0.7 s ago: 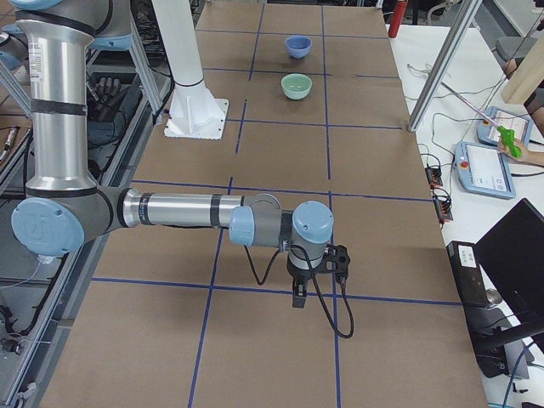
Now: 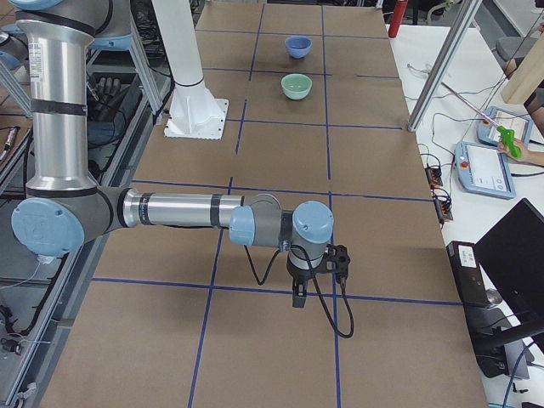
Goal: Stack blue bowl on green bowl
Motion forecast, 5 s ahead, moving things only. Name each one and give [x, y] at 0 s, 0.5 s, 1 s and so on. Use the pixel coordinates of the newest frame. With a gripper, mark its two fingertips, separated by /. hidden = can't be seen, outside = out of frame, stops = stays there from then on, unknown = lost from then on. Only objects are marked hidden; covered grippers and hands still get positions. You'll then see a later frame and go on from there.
blue bowl: [298, 47] [298, 47] [298, 47] [298, 47] [298, 46] [298, 46] [299, 38] [302, 28] [301, 37] [299, 59] [297, 76]
right gripper: outside outside [306, 15]/[306, 10] [300, 38]/[300, 34] [298, 40]/[298, 37] [297, 40]/[297, 38] [298, 32]/[298, 30] [299, 23]/[299, 20] [298, 31]/[298, 29] [295, 53]/[295, 51] [294, 69]/[294, 66]

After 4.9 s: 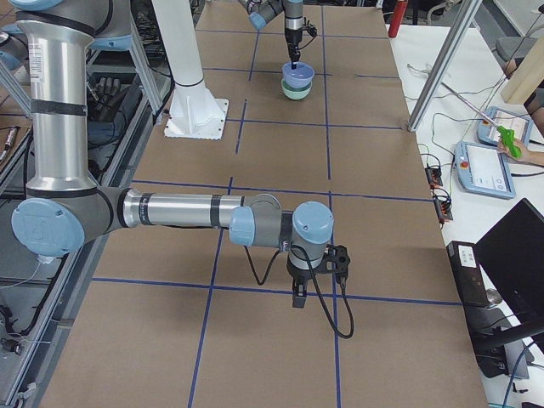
right gripper: [293, 69]/[293, 66] [295, 69]/[295, 66] [296, 70]/[296, 65] [299, 66]/[299, 60] [313, 47]/[312, 42] [317, 15]/[317, 11] outside outside outside outside outside

